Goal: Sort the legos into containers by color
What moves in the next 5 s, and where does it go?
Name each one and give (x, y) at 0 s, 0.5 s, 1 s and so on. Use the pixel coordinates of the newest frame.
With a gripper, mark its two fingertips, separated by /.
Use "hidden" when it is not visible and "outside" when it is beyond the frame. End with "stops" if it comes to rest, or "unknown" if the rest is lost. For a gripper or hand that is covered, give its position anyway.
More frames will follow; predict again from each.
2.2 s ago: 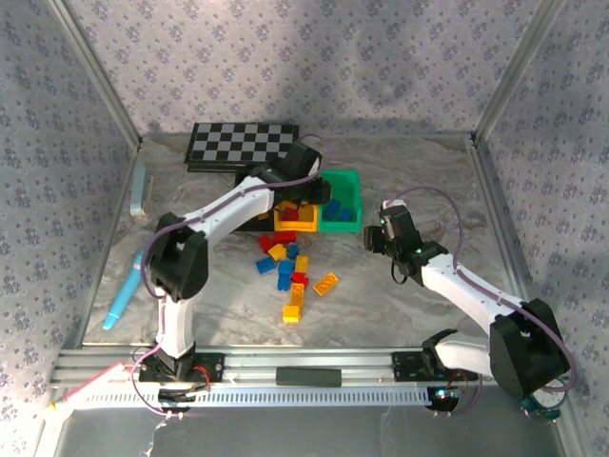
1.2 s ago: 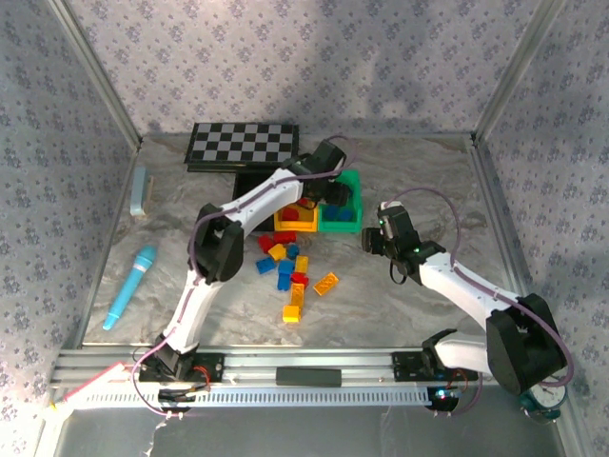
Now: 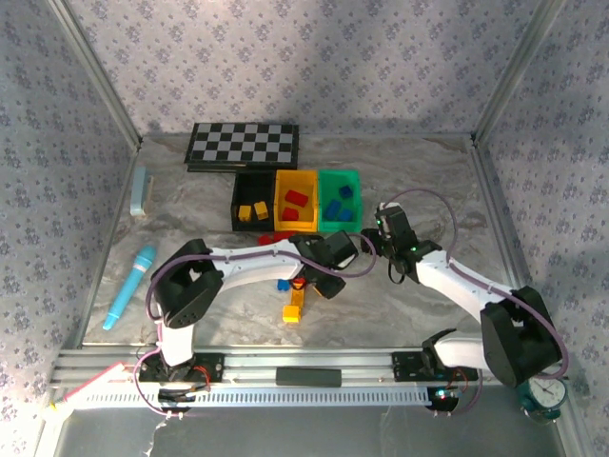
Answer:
long yellow lego brick: (325, 284) (325, 284) hidden hidden hidden hidden hidden (265, 195) stops
robot's left gripper: (320, 272)/(333, 287) (321, 276)/(335, 291) (324, 283)/(329, 289) (321, 270)/(327, 276) (289, 214)/(296, 217) (250, 186)/(258, 186) (249, 191)/(266, 189) (236, 219)/(253, 218) (231, 234)/(248, 234) stops
robot's right gripper: (367, 236)/(387, 236) (367, 236)/(387, 236) (367, 237)/(387, 237) (367, 237)/(387, 237) (366, 238)/(386, 238) (365, 239)/(385, 239) (362, 240)/(382, 240) (334, 247)/(353, 242) (299, 264)/(318, 256) (290, 258)/(309, 253) (299, 266)/(318, 263)

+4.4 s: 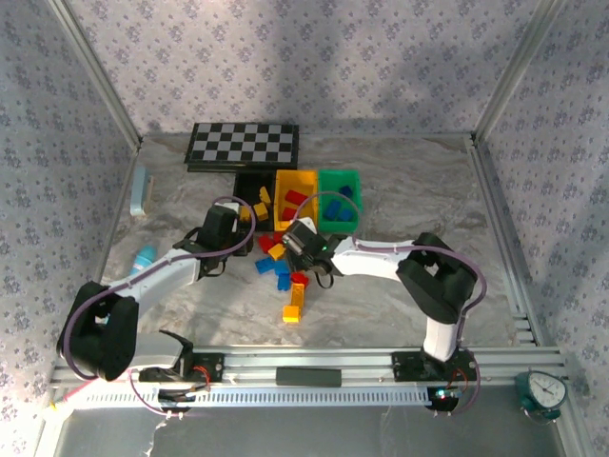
robot's left gripper: (232, 237)/(247, 237) (231, 237)/(246, 237) (233, 239)/(247, 239) (223, 238)/(237, 236) (209, 240)/(222, 236) stops
robot's right gripper: (293, 258)/(312, 253) (295, 263)/(315, 259) (304, 267)/(318, 265) (305, 267)/(314, 265) (268, 232)/(277, 229) (253, 203)/(262, 201) (247, 183)/(263, 181) (243, 209)/(259, 204) (267, 223)/(284, 218) (271, 246)/(290, 239) (271, 260)/(293, 252)

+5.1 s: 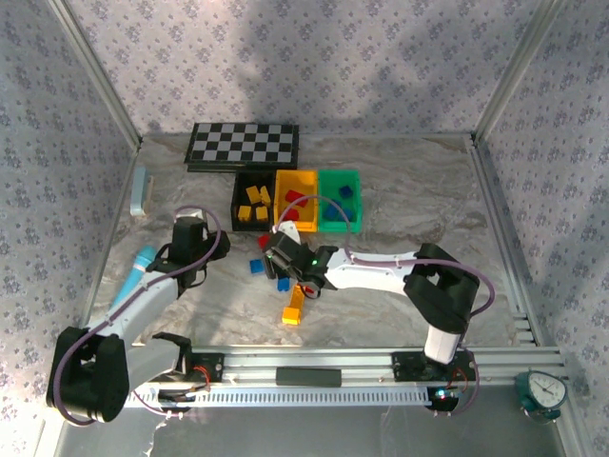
robot's left gripper: (210, 242)/(223, 238) (210, 243)/(224, 238) (211, 244)/(224, 240) (211, 244)/(225, 240) (212, 244)/(225, 239) (213, 244)/(225, 239) (212, 244)/(225, 239) (215, 242)/(227, 237) (215, 238)/(228, 234) (217, 241)/(229, 237) (223, 242)/(235, 239)
robot's right gripper: (271, 261)/(293, 254) (268, 268)/(291, 264) (272, 268)/(288, 265) (275, 257)/(287, 255) (301, 225)/(313, 224) (332, 204)/(344, 206) (326, 186)/(339, 188) (325, 195)/(342, 197) (326, 214)/(344, 214) (338, 222)/(357, 223) (353, 228)/(372, 228)

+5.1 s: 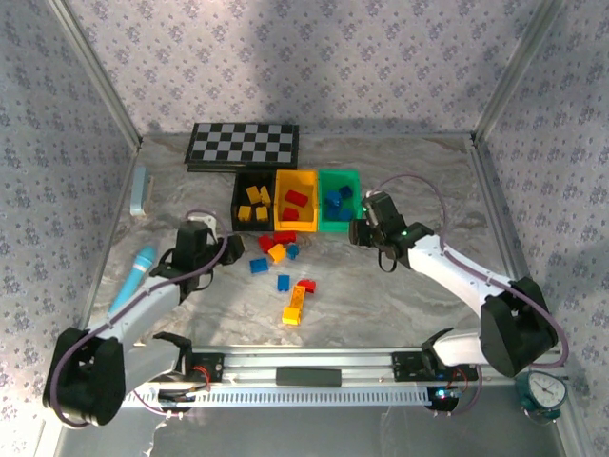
curved red lego brick: (306, 286) (306, 286) hidden hidden hidden hidden hidden hidden (305, 209) stops
robot's left gripper: (227, 244)/(240, 242) (256, 267)/(277, 268) (286, 274)/(312, 285) (290, 278)/(314, 291) (303, 279)/(314, 286) (308, 262)/(320, 268) (304, 198)/(319, 202) (285, 206)/(310, 213) (256, 233)/(279, 237) (246, 238)/(266, 236) (252, 247)/(271, 240)
robot's right gripper: (355, 229)/(375, 229) (366, 239)/(385, 239) (367, 239)/(386, 239) (368, 239)/(387, 239) (368, 239)/(387, 239) (369, 238)/(388, 239) (370, 237)/(389, 238) (366, 239)/(385, 239) (364, 240)/(383, 240) stops

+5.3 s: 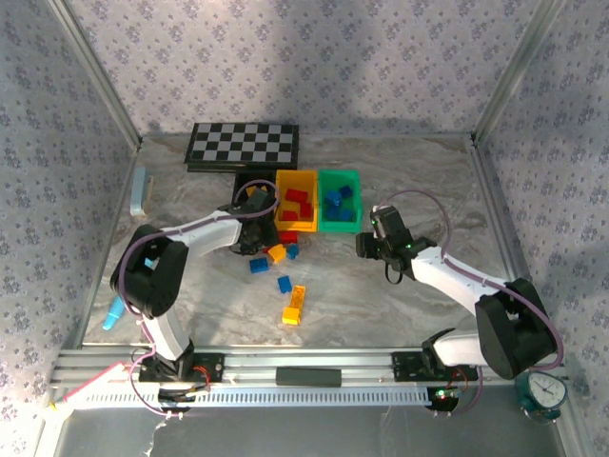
robot's left gripper: (254, 247)/(272, 241) (250, 242)/(259, 239) (273, 213)/(283, 211) (284, 200)/(299, 202) (281, 215)/(300, 218) (275, 229)/(294, 232) (274, 234)/(294, 237) (274, 235)/(297, 239) (276, 239)/(295, 242) (278, 241)/(295, 244) (280, 227)/(299, 230)
robot's right gripper: (362, 242)/(381, 242) (361, 243)/(380, 242) (359, 246)/(378, 244) (358, 246)/(377, 245) (356, 247)/(375, 245) (353, 247)/(372, 245) stops

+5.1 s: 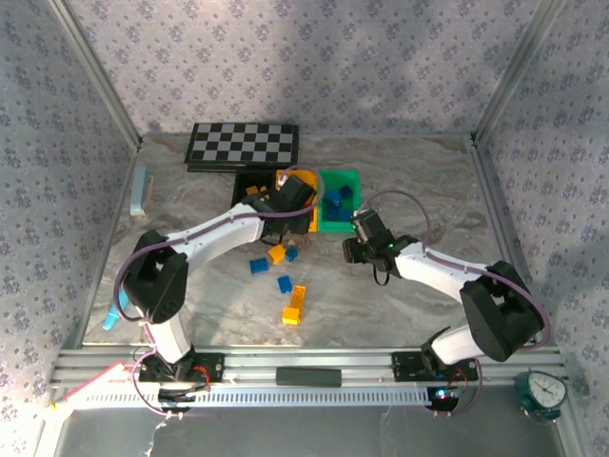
robot's left gripper: (283, 218)/(301, 221) (284, 192)/(303, 195) (278, 196)/(306, 202) (275, 217)/(303, 224) (276, 246)/(301, 256) (287, 275)/(308, 289) (287, 293)/(303, 299) (289, 294)/(296, 297) (287, 260)/(294, 263) (247, 207)/(258, 207) (254, 212)/(276, 216)

